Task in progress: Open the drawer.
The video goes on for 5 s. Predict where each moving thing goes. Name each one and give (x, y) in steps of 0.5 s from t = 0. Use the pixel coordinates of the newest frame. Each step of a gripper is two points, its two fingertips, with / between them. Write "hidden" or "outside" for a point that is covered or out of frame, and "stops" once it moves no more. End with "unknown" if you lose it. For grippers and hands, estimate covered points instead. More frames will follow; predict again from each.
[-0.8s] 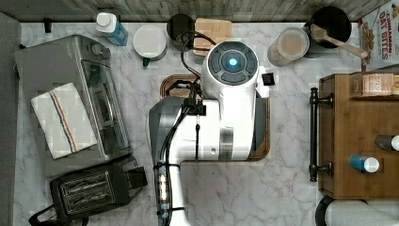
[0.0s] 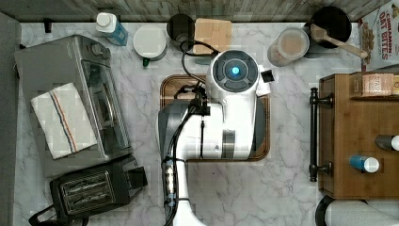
wooden drawer with black handle: (353, 135) (353, 135) (353, 135) (353, 135) (353, 135) (353, 135) (353, 135) (353, 135) (344, 135) (328, 135) (305, 135)
gripper: (237, 108)/(209, 94) (257, 111)/(228, 108) (303, 118)/(273, 112) (331, 120)/(301, 114) (330, 118)/(300, 114) (324, 123)/(296, 118) (321, 121)/(294, 118) (317, 128)/(292, 125) (308, 130)/(284, 126) (289, 130)/(265, 129) (263, 129)/(239, 127)

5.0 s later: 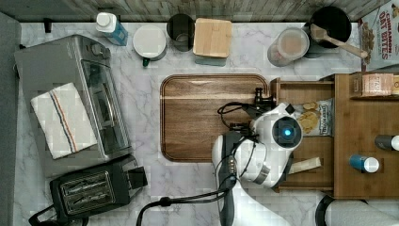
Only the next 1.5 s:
gripper: (263, 129)/(239, 127) (254, 131)/(230, 127) stops

